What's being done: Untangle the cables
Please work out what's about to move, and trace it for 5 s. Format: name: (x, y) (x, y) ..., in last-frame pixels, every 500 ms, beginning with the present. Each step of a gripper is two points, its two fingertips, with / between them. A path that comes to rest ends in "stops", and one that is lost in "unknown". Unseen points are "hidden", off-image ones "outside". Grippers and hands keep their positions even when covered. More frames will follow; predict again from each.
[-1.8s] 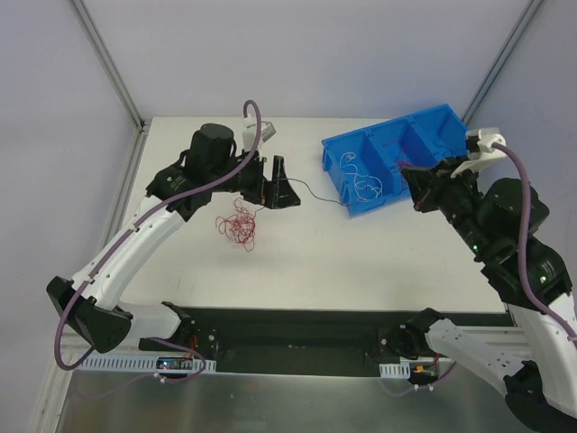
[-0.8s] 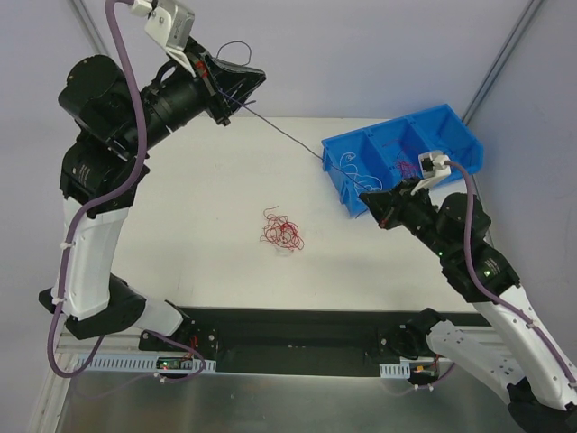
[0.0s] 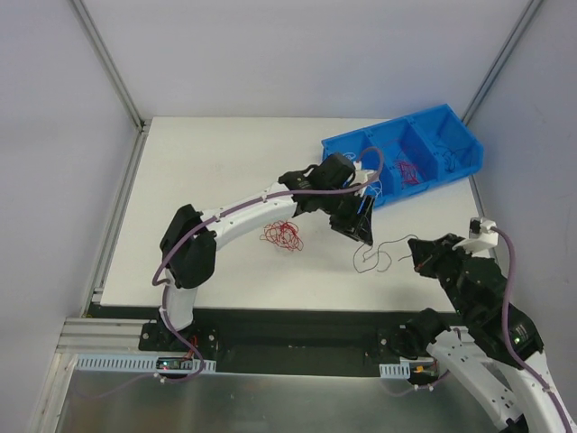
black cable: (380, 254) (383, 234) (386, 213) (395, 225) (397, 229) (400, 239) (402, 244) (405, 238) (411, 227) (459, 185) (471, 108)
robot's left gripper: (361, 238)/(372, 241) (320, 249)/(341, 257) (304, 256)/(325, 269) (296, 219)/(318, 240) (289, 191)/(313, 215) (283, 197)/(307, 222) stops
robot's right gripper: (412, 239)/(412, 239) (426, 218)/(426, 218) (468, 165)/(468, 165) (424, 205)/(424, 205) (417, 222)/(417, 222) (393, 223)/(414, 236) (390, 230)/(412, 243) (404, 238)/(404, 238) (420, 218)/(420, 218) (475, 153)/(475, 153) (492, 108)/(492, 108)

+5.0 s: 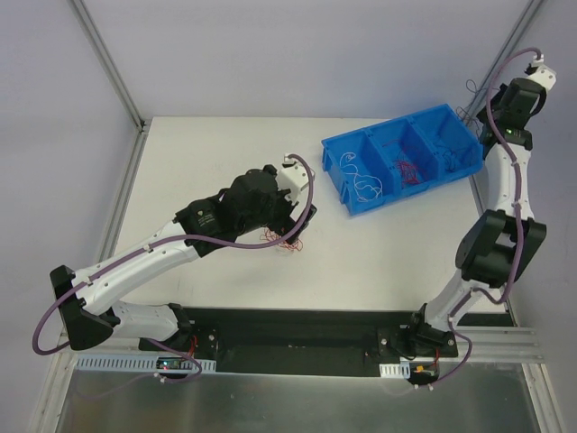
black cable: (471, 108) (448, 140) (442, 140) (442, 140) (442, 140) (442, 140) (442, 140) (442, 140) hidden (442, 140) (442, 140)
robot's left gripper: (282, 197)/(307, 223) (279, 194)/(305, 221) (279, 194)/(305, 221) (279, 194)/(305, 222) (279, 194)/(305, 222) (279, 195)/(305, 223) (279, 195)/(305, 223) (279, 195)/(305, 223) (280, 196)/(307, 223) (255, 191)/(282, 196) (265, 197)/(280, 193)
robot's right gripper: (491, 108)/(491, 108) (456, 133)/(456, 133) (448, 131)/(460, 136) (462, 145)/(472, 154) (456, 154)/(464, 167) (445, 160)/(445, 160) (434, 132)/(434, 132) (424, 128)/(426, 135) (437, 140)/(455, 157) (335, 229)/(356, 228) (286, 248)/(298, 244)

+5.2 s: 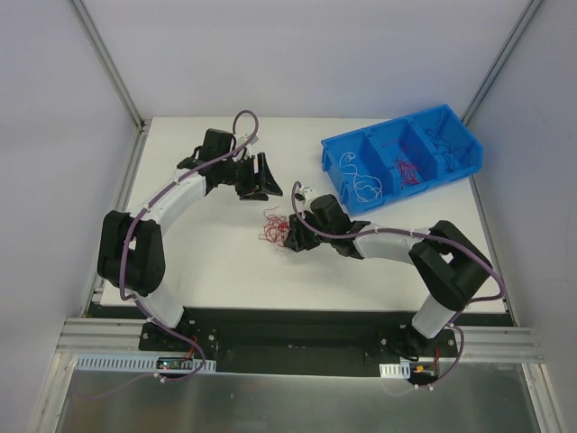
red cable: (279, 229) (283, 233) (284, 235) (286, 236) (292, 231) (303, 217) (333, 161) (343, 177) (363, 158) (385, 144) (409, 150)
red cable: (279, 232) (283, 235) (284, 238) (286, 239) (288, 236) (292, 232) (298, 247) (307, 255) (298, 252) (283, 245) (283, 245)
red cable: (279, 232) (283, 235) (284, 238) (286, 239) (289, 236) (296, 231) (310, 245) (318, 249) (307, 244) (288, 234) (288, 234)
thin white cable: (283, 243) (285, 245) (286, 247) (287, 246) (289, 243) (291, 237) (315, 252) (331, 253) (321, 243) (305, 226) (305, 226)
robot's left gripper: (269, 196)/(282, 191) (268, 193)/(286, 189) (267, 201)/(284, 200) (274, 230)/(295, 234) (271, 237)/(297, 238) (269, 233)/(291, 229) (246, 237)/(269, 230) (282, 222)/(305, 226) (306, 235)/(325, 236) (252, 216)/(276, 212) (248, 159)/(277, 165)
robot's right gripper: (285, 244)/(294, 240) (296, 245)/(296, 245) (296, 243)/(302, 241) (298, 247)/(298, 247) (297, 236)/(297, 236) (318, 193)/(318, 193) (355, 129)/(355, 129) (357, 133)/(357, 133) (387, 103)/(387, 103) (414, 120)/(414, 120) (409, 123)/(409, 123)

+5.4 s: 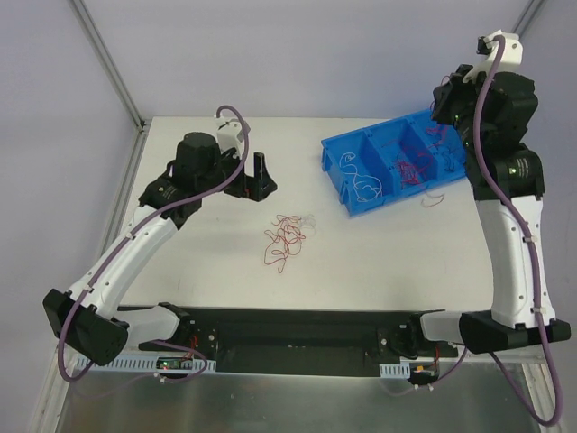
red cable: (430, 155) (416, 151) (406, 152) (403, 154) (404, 156) hidden (404, 158) stops
red cable: (283, 245) (283, 245) (283, 245) (283, 245) (283, 245) (283, 245) (283, 245) (283, 245) (283, 245) (276, 238) (237, 198)
red cable: (288, 234) (288, 234) (288, 234) (288, 234) (288, 234) (288, 234) (288, 234) (288, 234) (287, 234) (285, 233) (275, 234)
robot's left gripper: (248, 176)/(276, 186) (258, 185)/(286, 197) (258, 185)/(285, 198) (257, 185)/(284, 197) (257, 186)/(285, 198) (262, 188)/(289, 199) (255, 199)/(283, 207) (256, 244)/(279, 244) (267, 261)/(279, 259) (268, 256)/(269, 256) (205, 170)/(206, 170)
robot's right gripper: (438, 89)/(438, 89) (443, 88)/(443, 88) (419, 123)/(419, 123) (405, 139)/(405, 139) (399, 138)/(408, 139) (355, 193)/(375, 194) (291, 246)/(309, 240) (295, 242)/(307, 240) (297, 242)/(309, 239) (293, 232)/(305, 231) (307, 228)/(309, 229)

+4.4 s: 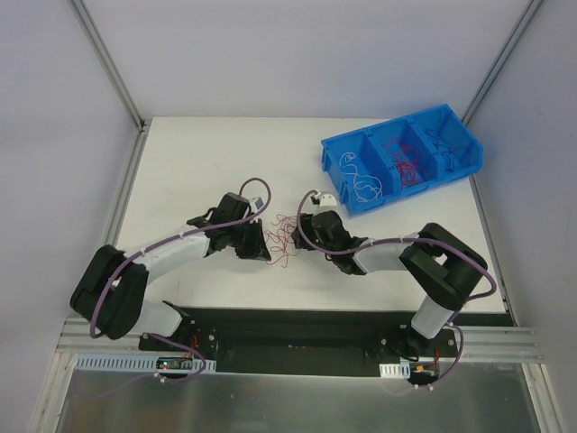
red cable: (281, 244) (244, 201) (196, 175) (200, 151) (199, 160) (194, 155) (197, 150) (146, 144) (194, 164) (278, 196) (342, 242)
red cable: (286, 233) (279, 234) (253, 238) (256, 231) (231, 242) (228, 240) (245, 232) (271, 229) (279, 228) stops
thin white cable: (302, 226) (296, 226) (279, 230) (265, 231) (222, 232) (225, 229) (247, 218) (280, 212) (297, 221) (303, 228) (303, 228)
robot's left gripper: (269, 257)/(270, 257) (215, 180)/(217, 180) (133, 91)/(134, 91) (163, 96)/(165, 96) (186, 103)/(188, 103) (176, 99)/(178, 99) (172, 96)/(174, 96) (128, 103)/(130, 103) (169, 123)/(171, 123) (284, 147)/(285, 148) (347, 218)/(348, 218)
robot's right gripper: (293, 234)/(306, 233) (306, 229)/(309, 229) (315, 224)/(316, 225) (314, 203)/(320, 203) (274, 228)/(294, 215) (223, 238)/(242, 223) (231, 210)/(231, 210) (288, 205)/(288, 205) (281, 206)/(297, 203) (350, 206)/(378, 207) (406, 231)/(435, 241)

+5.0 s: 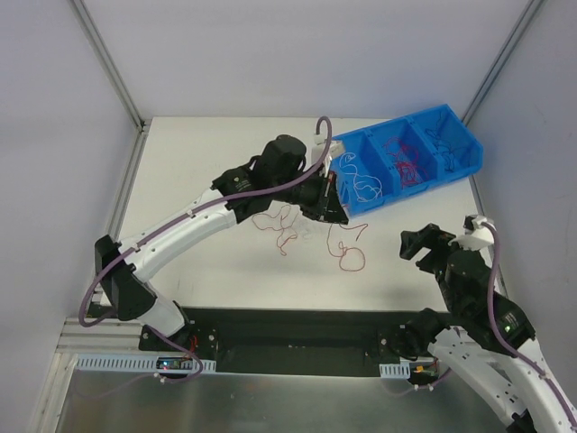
red cable: (346, 245) (342, 272) (339, 279) (334, 274) (375, 218) (423, 157) (420, 148) (411, 151) (404, 154) (402, 157) (402, 159)
robot's left gripper: (348, 219)/(349, 220) (330, 249)/(343, 254) (282, 196)/(301, 202) (270, 195)/(289, 203) (268, 199)/(288, 206) (268, 201)/(287, 209) (271, 205)/(292, 213) (271, 204)/(292, 210) (271, 204)/(292, 210) (265, 203)/(288, 208) (259, 201)/(276, 201)
robot's right gripper: (404, 232)/(433, 242) (373, 252)/(399, 260) (333, 273)/(357, 277) (334, 277)/(337, 278) (377, 230)/(377, 230) (432, 157)/(432, 157) (421, 144)/(421, 144) (418, 131)/(418, 131) (403, 143)/(404, 144) (397, 150)/(413, 155) (295, 226)/(313, 221)

